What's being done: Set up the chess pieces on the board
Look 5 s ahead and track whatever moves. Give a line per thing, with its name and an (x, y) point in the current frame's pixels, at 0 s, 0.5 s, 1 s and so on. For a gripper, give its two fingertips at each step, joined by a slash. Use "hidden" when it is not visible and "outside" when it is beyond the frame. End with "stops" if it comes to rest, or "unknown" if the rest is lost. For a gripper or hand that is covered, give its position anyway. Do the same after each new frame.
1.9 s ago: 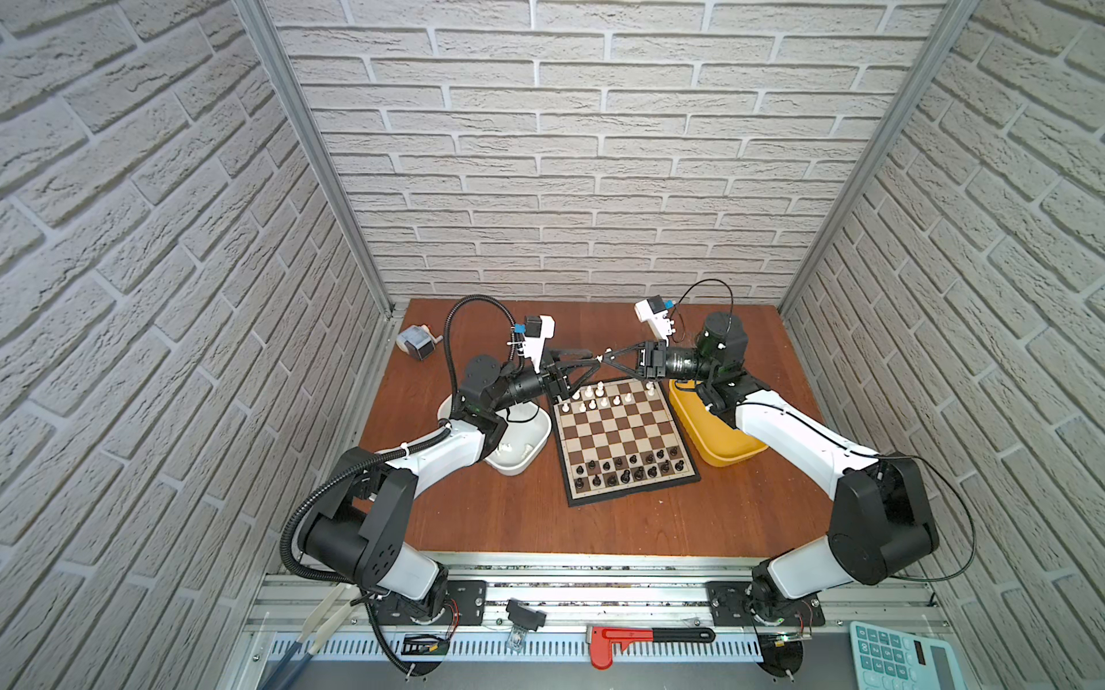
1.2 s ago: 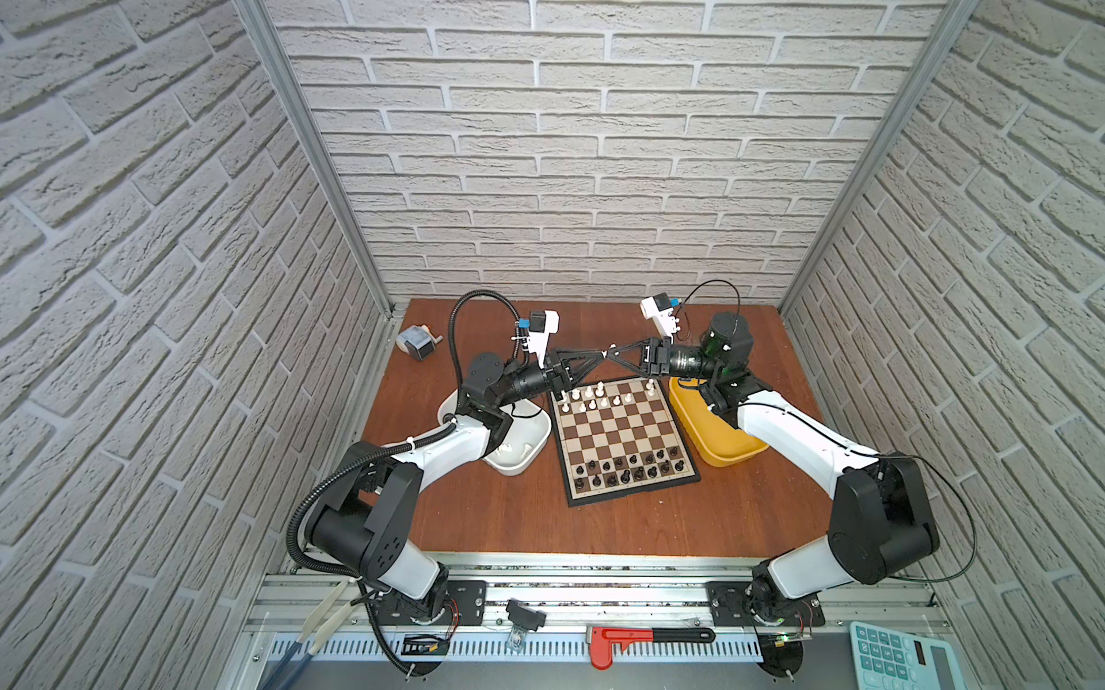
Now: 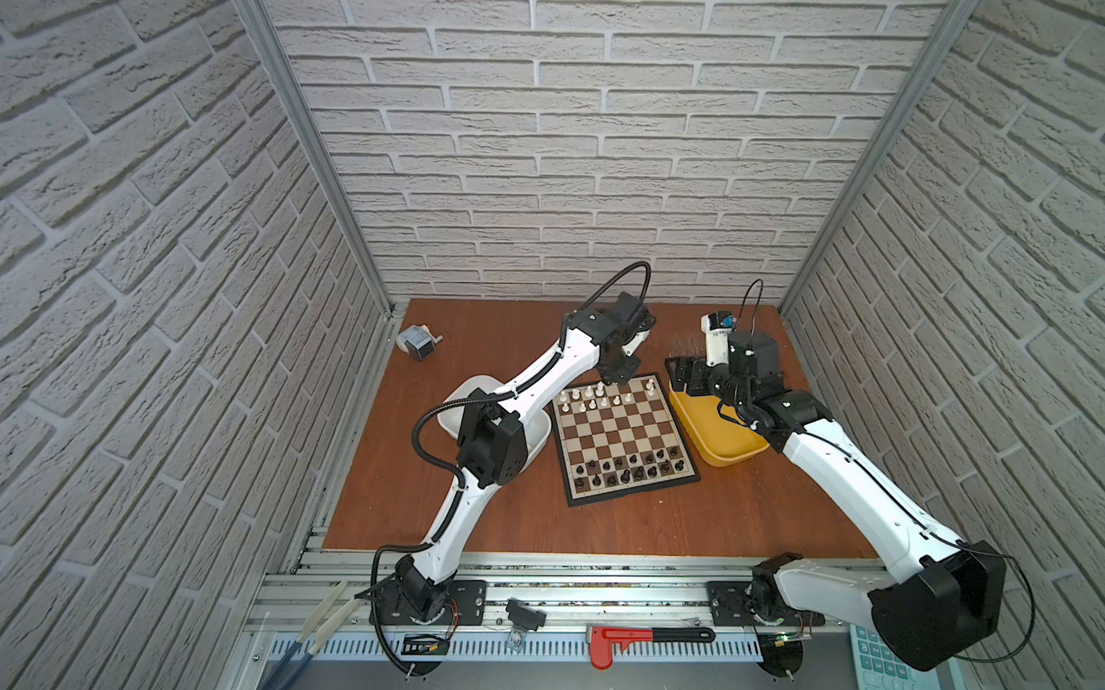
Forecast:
robot's right gripper: (666, 359)/(702, 358) (659, 370)/(693, 367) (657, 374)/(689, 371) (656, 374)/(688, 372) (655, 375)/(686, 372) stops

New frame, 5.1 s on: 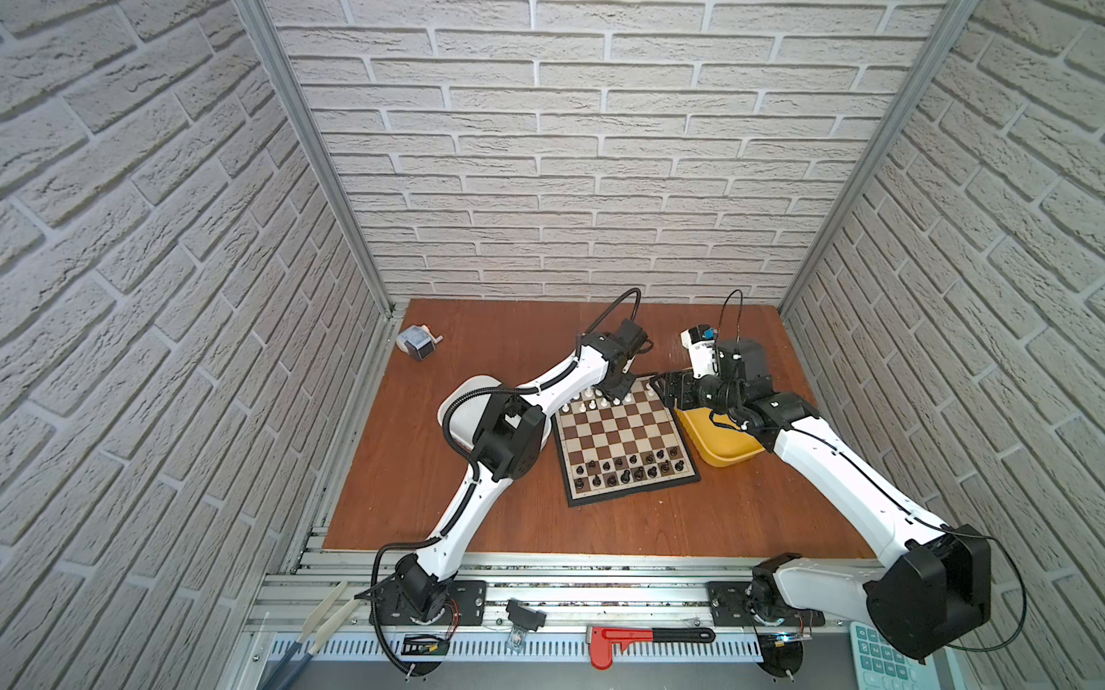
white plastic tray: (495, 426) (495, 426) (495, 426) (495, 426) (500, 421) (502, 420) (494, 435) (485, 453) stops
white chess piece: hidden hidden hidden (502, 448) hidden hidden hidden (471, 492) hidden hidden hidden
white chess piece: hidden hidden hidden (527, 447) (528, 444) (525, 446) (512, 466) (497, 490) (490, 499) stops
robot's left gripper: (611, 385)/(616, 387) (612, 382)/(617, 384) (613, 379)/(622, 383) (564, 346)/(605, 357) (466, 446)/(492, 435) (471, 452)/(492, 441) (455, 486)/(478, 476) (426, 513)/(452, 496) (444, 453)/(475, 432) (466, 477)/(488, 462) (465, 494)/(485, 477)
robot's right gripper: (650, 379)/(679, 376) (650, 379)/(678, 376) (650, 379)/(678, 376) (643, 368)/(676, 364) (583, 393)/(608, 385) (580, 390)/(605, 380) (585, 398)/(611, 389) (596, 398)/(624, 389) (587, 387)/(619, 377) (578, 394)/(603, 384) (582, 393)/(607, 384)

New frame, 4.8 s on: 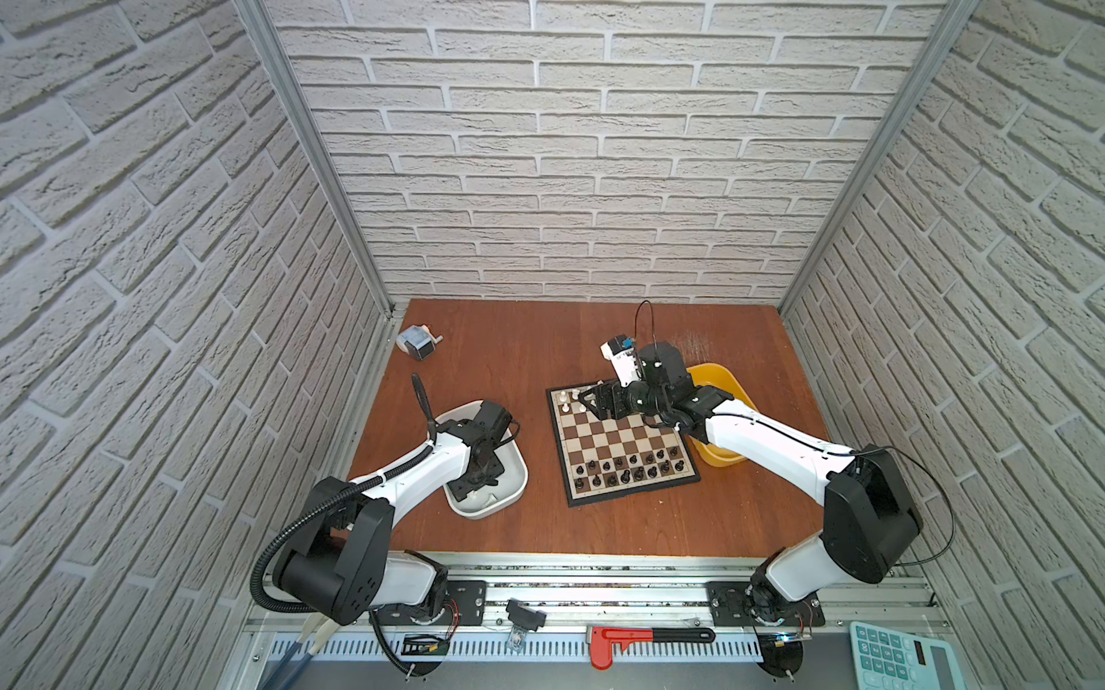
robot's left gripper: (464, 490)/(485, 472) (477, 478)/(490, 468) (480, 469)/(494, 460) (477, 473)/(492, 466) (481, 478)/(492, 474) (485, 473)/(491, 470) (497, 399)/(501, 393) (532, 384)/(535, 378) (542, 380)/(544, 373) stops
robot's right gripper: (580, 394)/(605, 385) (588, 388)/(612, 380) (590, 387)/(614, 379) (590, 387)/(614, 380) (592, 386)/(616, 380) (593, 386)/(617, 379) (583, 393)/(603, 385) (546, 393)/(561, 384) (539, 386)/(548, 381) (539, 381)/(545, 378) (540, 376)/(543, 374)

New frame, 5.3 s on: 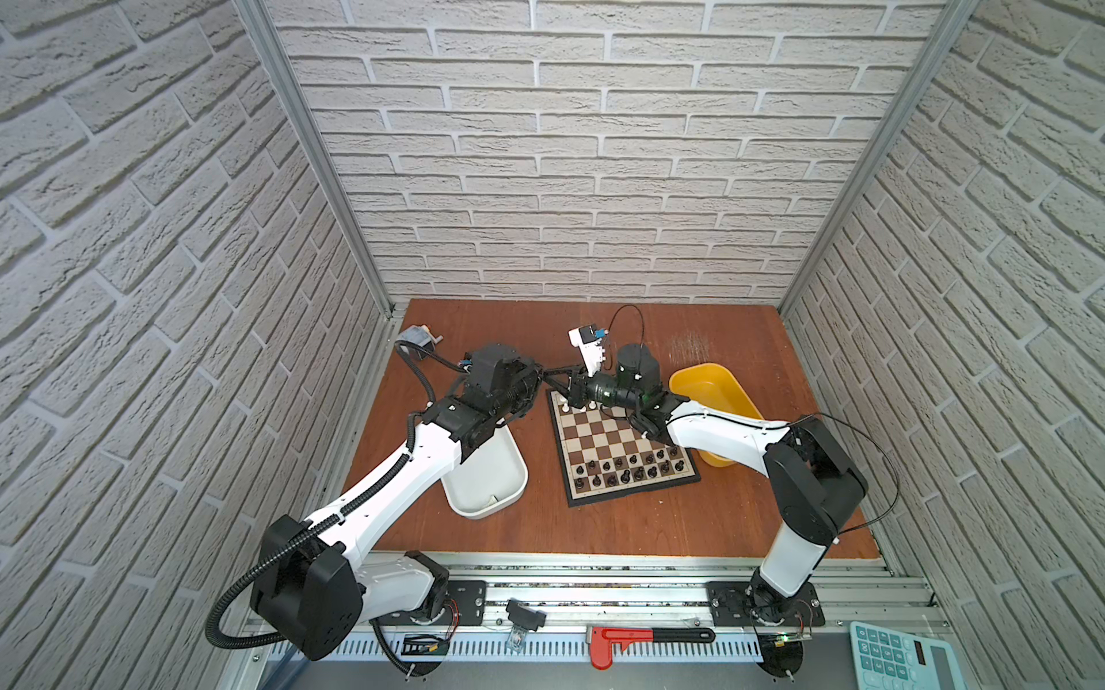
robot's left gripper: (542, 375)/(543, 369) (544, 383)/(549, 362) (525, 369)/(559, 353) (544, 391)/(577, 410) (552, 397)/(582, 425) (550, 392)/(580, 420) (545, 389)/(575, 415) (544, 388)/(575, 413) (504, 386)/(543, 392) (463, 436)/(477, 422) (470, 443)/(474, 433)
robot's right gripper: (540, 373)/(541, 373) (541, 377)/(542, 376) (575, 353)/(577, 352) (635, 355)/(637, 354) (639, 370)/(641, 369) (640, 385)/(641, 384) (640, 385)/(641, 384) (637, 385)/(644, 382) (631, 339)/(647, 334) (610, 343)/(632, 332) (586, 374)/(604, 361)

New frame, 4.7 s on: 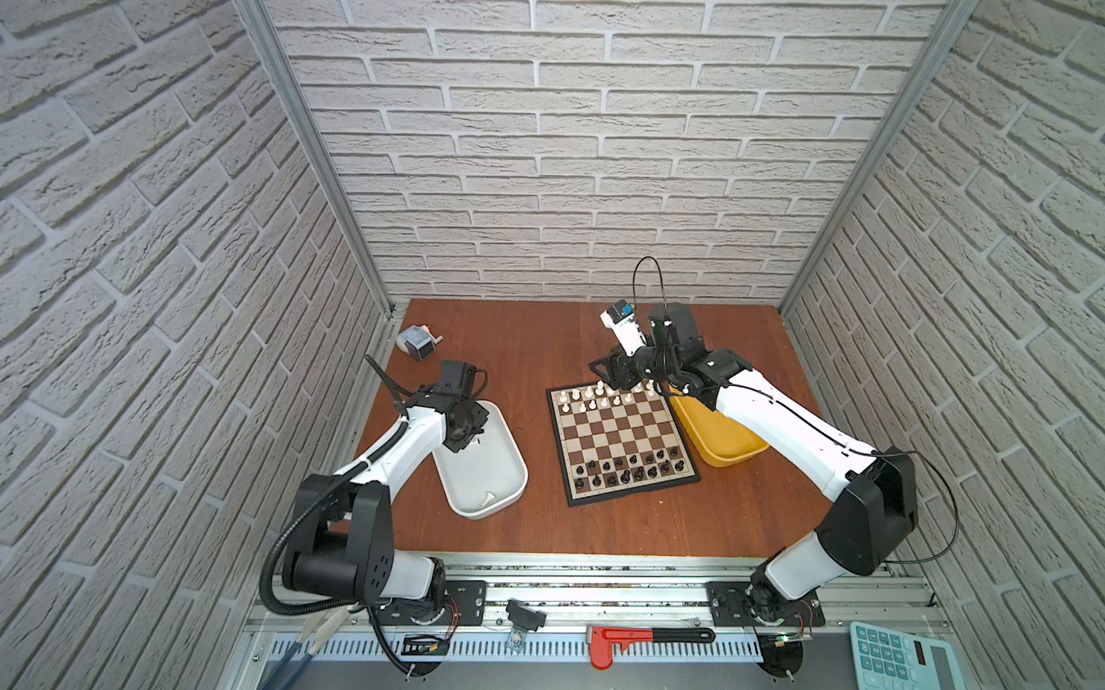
robot's left gripper: (466, 435)/(475, 422) (471, 447)/(474, 438) (470, 446)/(471, 443) (471, 448)/(473, 441) (476, 450)/(478, 440) (476, 454)/(479, 445) (484, 453)/(488, 443) (488, 443)/(493, 431) (493, 449)/(498, 439) (494, 455)/(499, 444) (483, 427)/(490, 417)
robot's right gripper: (592, 362)/(612, 349) (586, 374)/(602, 360) (586, 373)/(601, 360) (585, 377)/(600, 366) (585, 378)/(599, 367) stops

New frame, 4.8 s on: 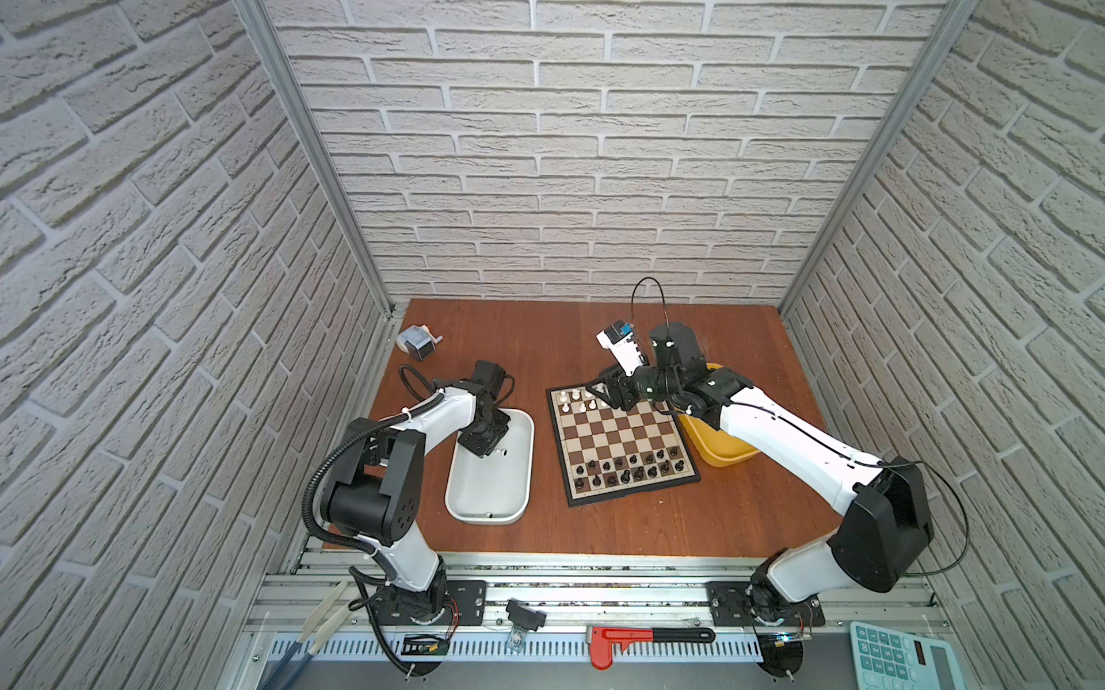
robot's left gripper: (491, 450)/(497, 439) (495, 448)/(504, 440) (497, 456)/(508, 447) (498, 456)/(507, 447) (501, 454)/(505, 449) (500, 445)/(505, 439) (507, 462)/(516, 451) (512, 460)/(519, 451) (515, 460)/(520, 453) (515, 458)/(517, 454) (505, 457)/(507, 454)

